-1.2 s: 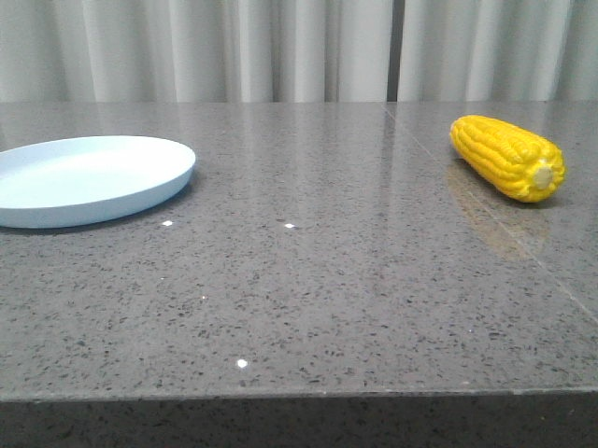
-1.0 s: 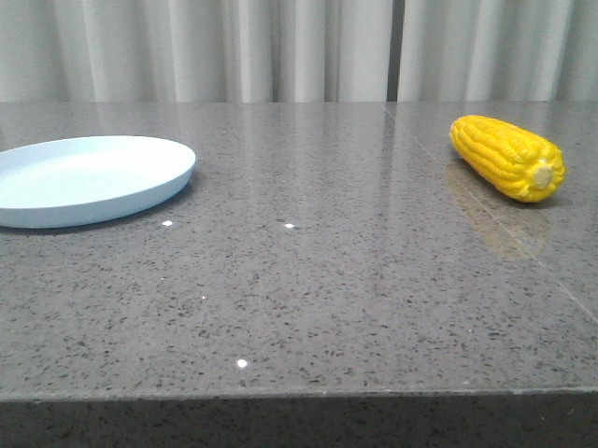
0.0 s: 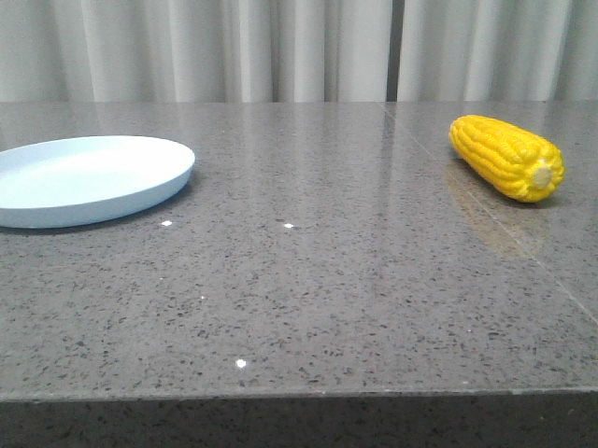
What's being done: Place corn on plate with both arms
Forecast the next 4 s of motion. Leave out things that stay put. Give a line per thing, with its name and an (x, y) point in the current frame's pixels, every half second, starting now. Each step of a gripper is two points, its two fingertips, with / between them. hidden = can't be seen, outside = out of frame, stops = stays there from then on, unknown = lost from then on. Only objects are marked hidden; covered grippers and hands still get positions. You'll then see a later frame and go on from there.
light blue plate: (82, 181) (82, 181) (82, 181) (82, 181) (82, 181) (82, 181) (82, 181) (144, 168) (252, 146)
robot's left gripper: outside outside outside outside outside outside outside/(27, 166) (7, 156)/(10, 156) (154, 107)/(155, 106)

